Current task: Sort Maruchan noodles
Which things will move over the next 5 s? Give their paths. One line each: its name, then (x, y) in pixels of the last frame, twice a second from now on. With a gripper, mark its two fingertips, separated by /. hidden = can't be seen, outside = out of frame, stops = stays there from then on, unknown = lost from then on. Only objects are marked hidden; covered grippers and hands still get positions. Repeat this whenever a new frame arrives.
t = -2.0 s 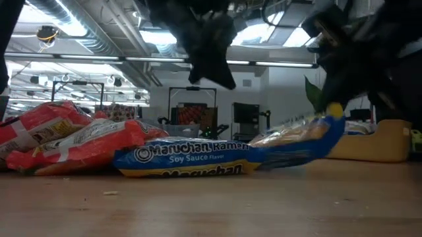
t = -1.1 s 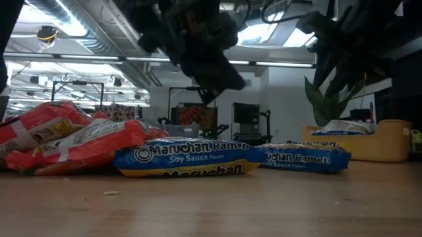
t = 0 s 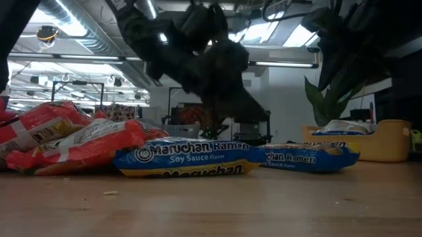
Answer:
blue soy sauce ramen packet: (309, 158) (299, 142) (297, 141) (293, 139) (290, 137) (308, 115) (331, 87) (394, 72) (393, 93) (390, 102) (390, 106)
robot's left gripper: (265, 114)/(265, 114) (248, 155)/(248, 155) (245, 158)/(245, 158) (243, 160)/(243, 160) (243, 160)/(243, 160) (236, 135)/(236, 135) (229, 69)/(229, 69) (225, 72)/(225, 72) stops
robot's right gripper: (320, 91)/(332, 98) (325, 97)/(339, 104) (303, 119)/(336, 135) (288, 133)/(322, 156) (268, 143)/(294, 165) (265, 136)/(274, 145) (308, 90)/(315, 96) (380, 79)/(390, 81) (387, 97)/(401, 97) (379, 106)/(393, 106) (382, 111)/(397, 110)

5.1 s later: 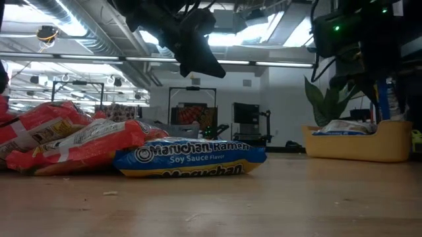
blue soy sauce ramen packet: (390, 107) (388, 119) (389, 130) stops
robot's left gripper: (224, 73)/(224, 73) (222, 75)/(222, 75) (222, 74)/(222, 74) (219, 70)/(219, 70) (217, 57)/(217, 57) (181, 26)/(181, 26) (152, 25)/(152, 25) outside outside outside (155, 108)/(155, 108)
robot's right gripper: (384, 113)/(399, 112) (378, 116)/(394, 114) (372, 117)/(398, 115) (366, 106)/(391, 106) (354, 94)/(376, 97) (264, 65)/(274, 77) (229, 90)/(237, 104) (221, 85)/(227, 99) (219, 78)/(229, 94) (230, 88)/(242, 104) (237, 85)/(249, 101)

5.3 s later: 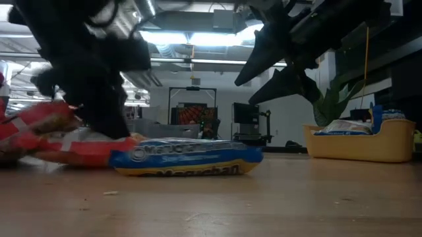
blue soy sauce ramen packet: (185, 157) (180, 157) (175, 157) (172, 156) (172, 155) (175, 152) (179, 148) (193, 123) (233, 91) (277, 69) (312, 93)
orange chicken ramen packet: (86, 149) (84, 148) (81, 148) (78, 149) (76, 149) (80, 148) (86, 147) (91, 147) stops
orange chicken ramen packet: (26, 131) (26, 134) (21, 137) (16, 138) (15, 138) (17, 138) (20, 139) stops
robot's left gripper: (133, 146)/(133, 146) (176, 84)/(176, 84) (151, 139)/(151, 139) (132, 166)/(132, 166) (127, 172)/(127, 172) (135, 174)/(135, 174) (157, 135)/(157, 135) (179, 20)/(179, 20) outside outside outside
robot's right gripper: (237, 86)/(250, 102) (235, 83)/(248, 100) (235, 83)/(248, 100) (236, 121)/(253, 142) (223, 137)/(248, 164) (194, 130)/(217, 167) (185, 130)/(194, 144) (194, 105)/(201, 117) (225, 62)/(230, 71) (282, 58)/(287, 63) (335, 77)/(341, 81)

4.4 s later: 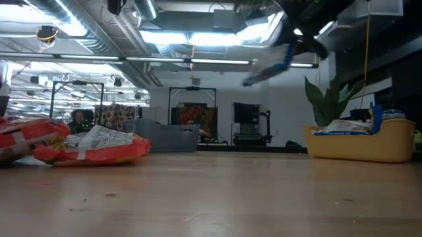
blue soy sauce ramen packet: (270, 64) (305, 89) (340, 113) (343, 116) (345, 118) (345, 118) (345, 120) stops
robot's left gripper: outside outside outside outside outside (180, 3)/(180, 3) (180, 4)/(180, 4) (180, 2)/(180, 2) (147, 3)/(147, 3) (156, 14)/(157, 13) (135, 69)/(141, 63)
robot's right gripper: (269, 54)/(274, 60) (331, 74)/(336, 77) (335, 103)/(340, 108) (337, 106)/(349, 112) (329, 77)/(341, 87) (336, 89)/(345, 95) (376, 103)/(383, 104) (340, 57)/(343, 59) (271, 42)/(273, 47) (236, 41)/(237, 45) (217, 83)/(227, 96)

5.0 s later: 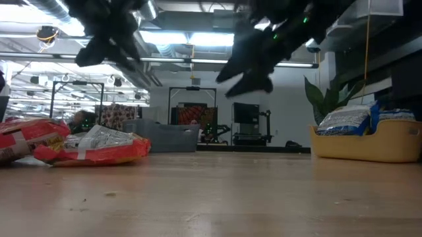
orange chicken ramen packet: hidden hidden hidden (120, 140) (122, 137) (123, 138) (127, 140) (138, 129) (154, 110) (170, 91) (168, 109)
robot's left gripper: (135, 69)/(141, 63) (108, 114)/(113, 108) (90, 135)/(96, 130) (84, 156)/(90, 151) (83, 157)/(90, 152) (90, 154)/(97, 148) (98, 151)/(105, 146) (98, 148)/(104, 142) (114, 106)/(119, 98) (122, 78)/(125, 70) (122, 79)/(126, 71)
robot's right gripper: (217, 83)/(227, 96) (171, 90)/(185, 108) (143, 105)/(160, 122) (147, 108)/(163, 124) (138, 121)/(154, 139) (130, 119)/(144, 140) (125, 130)/(140, 150) (130, 138)/(133, 142) (149, 94)/(151, 98) (175, 86)/(176, 89) (163, 110)/(165, 113)

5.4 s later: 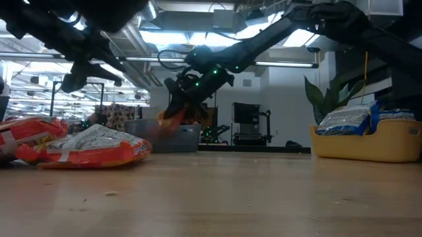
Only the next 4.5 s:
orange chicken ramen packet: (86, 148) (86, 148) (86, 148) (86, 148) (86, 148) (94, 148) (104, 149) (121, 149) (134, 150) (138, 151)
orange chicken ramen packet: (17, 139) (17, 139) (17, 139) (17, 139) (17, 139) (27, 140) (40, 141) (53, 141) (60, 142) (54, 143)
orange chicken ramen packet: (166, 124) (173, 141) stops
robot's left gripper: (122, 79)/(126, 71) (109, 83)/(112, 75) (78, 89)/(79, 83) (9, 44)/(9, 34) outside outside (28, 149)/(29, 148) (44, 156)/(45, 154) (75, 148)/(77, 147) (87, 144)/(88, 142)
robot's right gripper: (164, 118)/(169, 121) (182, 91)/(191, 97) (173, 69)/(179, 80) (116, 60)/(126, 82) (106, 79)/(121, 103) (106, 81)/(122, 103) (100, 92)/(118, 117) (92, 107)/(112, 135) (80, 118)/(101, 149) (88, 130)/(95, 140)

